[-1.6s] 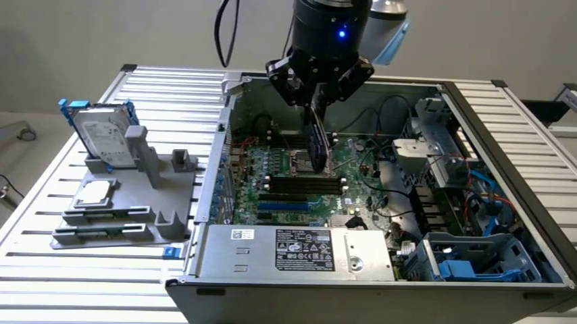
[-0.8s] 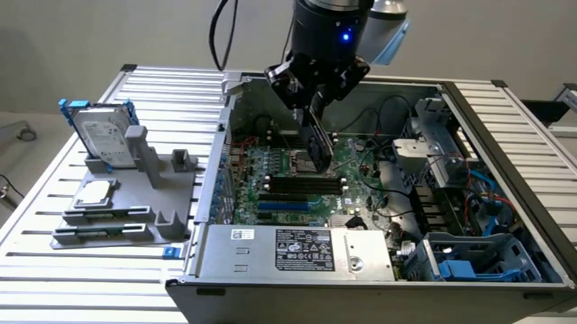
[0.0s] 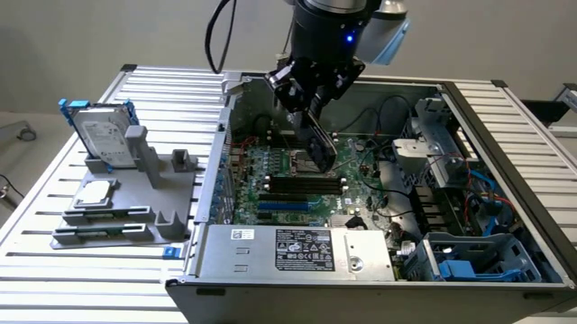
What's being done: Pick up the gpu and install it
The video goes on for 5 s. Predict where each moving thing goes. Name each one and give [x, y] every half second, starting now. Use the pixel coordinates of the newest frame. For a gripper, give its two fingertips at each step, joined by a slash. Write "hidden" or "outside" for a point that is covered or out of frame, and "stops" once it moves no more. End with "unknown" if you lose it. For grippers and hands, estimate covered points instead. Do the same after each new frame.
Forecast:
black graphics card: [309, 128] [306, 128] [303, 129] [301, 130] [299, 132] [298, 134] [298, 136] [298, 138] [298, 140] [297, 144] [296, 148]
gripper: [309, 120]/[299, 123] [307, 121]/[298, 125] [305, 123]/[297, 128] [304, 126]/[296, 131] [303, 128]/[296, 134] [303, 130]/[297, 136] [303, 131]/[298, 138] [304, 133]/[300, 140] [304, 134]/[301, 142] [303, 137]/[301, 145] [302, 141]/[301, 148]

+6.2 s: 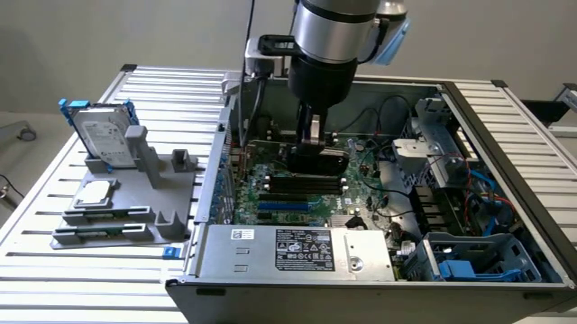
black graphics card: [294, 157] [292, 162] [291, 166] [289, 169] [288, 172] [286, 175] [285, 178] [284, 179] [282, 181] stops
gripper: [299, 151]/[300, 159] [299, 155]/[299, 164] [296, 159]/[297, 167] [292, 160]/[293, 168] [289, 162]/[289, 171] [289, 165]/[289, 173] [288, 171]/[289, 179] [288, 174]/[288, 182] [286, 175]/[287, 184] stops

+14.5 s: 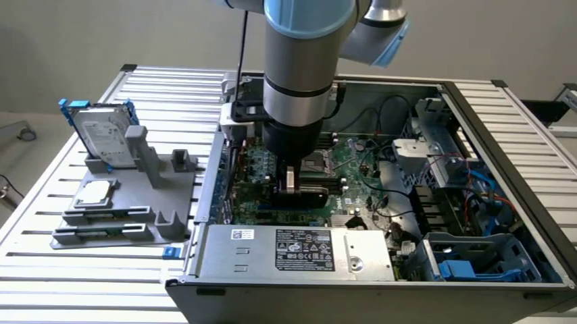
gripper: [282, 189]/[282, 197] [282, 188]/[282, 198] [281, 182]/[283, 201] [281, 178]/[283, 197] [281, 172]/[283, 191] [281, 170]/[282, 180] [281, 173]/[282, 175] stops

